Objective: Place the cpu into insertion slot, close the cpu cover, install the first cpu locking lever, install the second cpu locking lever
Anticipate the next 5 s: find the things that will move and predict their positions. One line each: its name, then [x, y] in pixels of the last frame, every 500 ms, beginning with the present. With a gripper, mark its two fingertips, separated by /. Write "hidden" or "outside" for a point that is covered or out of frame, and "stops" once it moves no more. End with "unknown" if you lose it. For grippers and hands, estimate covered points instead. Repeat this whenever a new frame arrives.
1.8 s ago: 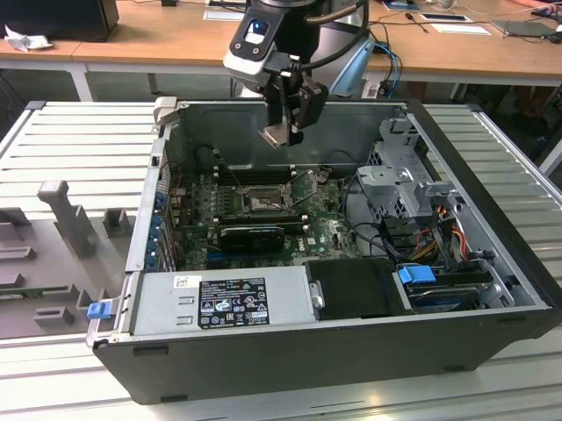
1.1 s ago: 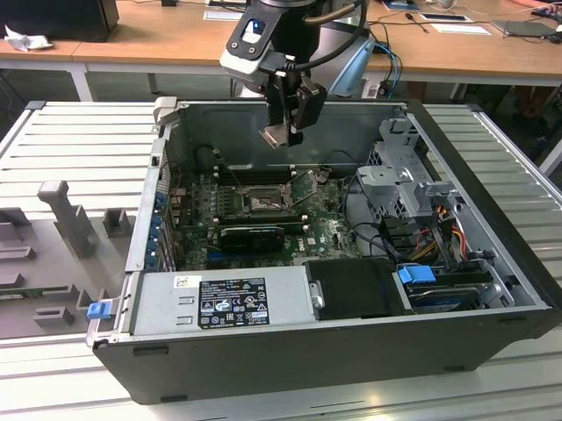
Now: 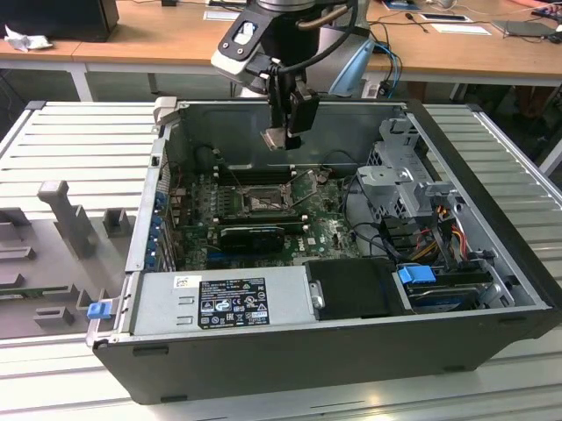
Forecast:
silver square CPU: [278, 138] [279, 141] [279, 143] [279, 144] [280, 148] [277, 156] [275, 163] [273, 167] [272, 172] [270, 177] [269, 181]
gripper: [291, 149]/[280, 131] [290, 153]/[282, 135] [289, 155]/[282, 136] [289, 156]/[283, 137] [285, 161]/[282, 143] [282, 171]/[279, 152] [281, 178]/[278, 159] [279, 182]/[276, 164] [278, 186]/[274, 168] [277, 189]/[273, 170] [275, 194]/[272, 176]

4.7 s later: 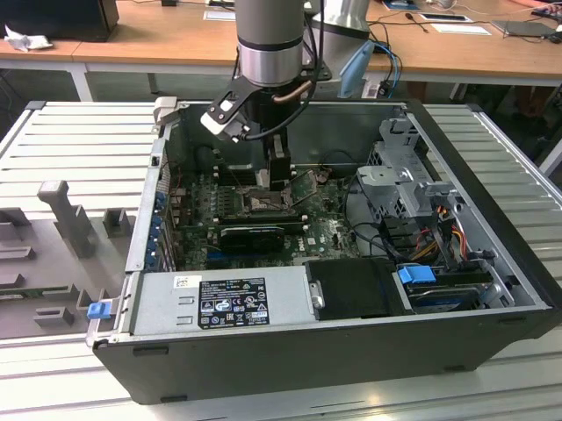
silver square CPU: [270, 179] [269, 183] [268, 187] [267, 190] [266, 193] [265, 194] stops
gripper: [276, 191]/[273, 173] [275, 196]/[272, 178] [274, 198]/[270, 180] [271, 201]/[268, 184] [269, 205]/[267, 187] [269, 206]/[267, 189] [268, 208]/[267, 190] [268, 210]/[267, 192] [268, 210]/[267, 192] [268, 209]/[266, 189] [268, 203]/[267, 192]

